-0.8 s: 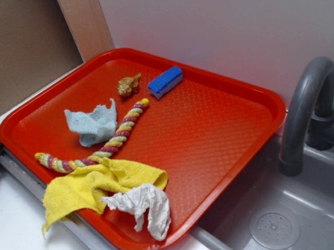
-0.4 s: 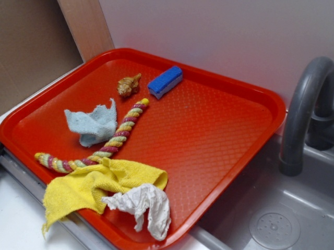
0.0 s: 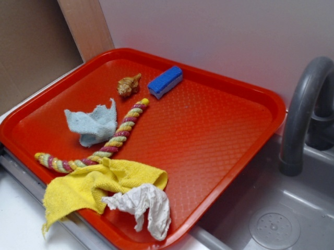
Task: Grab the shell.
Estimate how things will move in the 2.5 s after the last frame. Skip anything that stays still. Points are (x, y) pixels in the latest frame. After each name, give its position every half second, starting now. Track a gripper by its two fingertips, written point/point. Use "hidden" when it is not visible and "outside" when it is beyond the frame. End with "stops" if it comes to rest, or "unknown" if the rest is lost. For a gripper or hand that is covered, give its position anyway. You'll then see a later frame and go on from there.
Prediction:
robot's right gripper: outside outside/(20, 9) (60, 44)/(94, 31) (108, 78)/(139, 70) (123, 94)/(151, 91) (108, 92)/(134, 91)

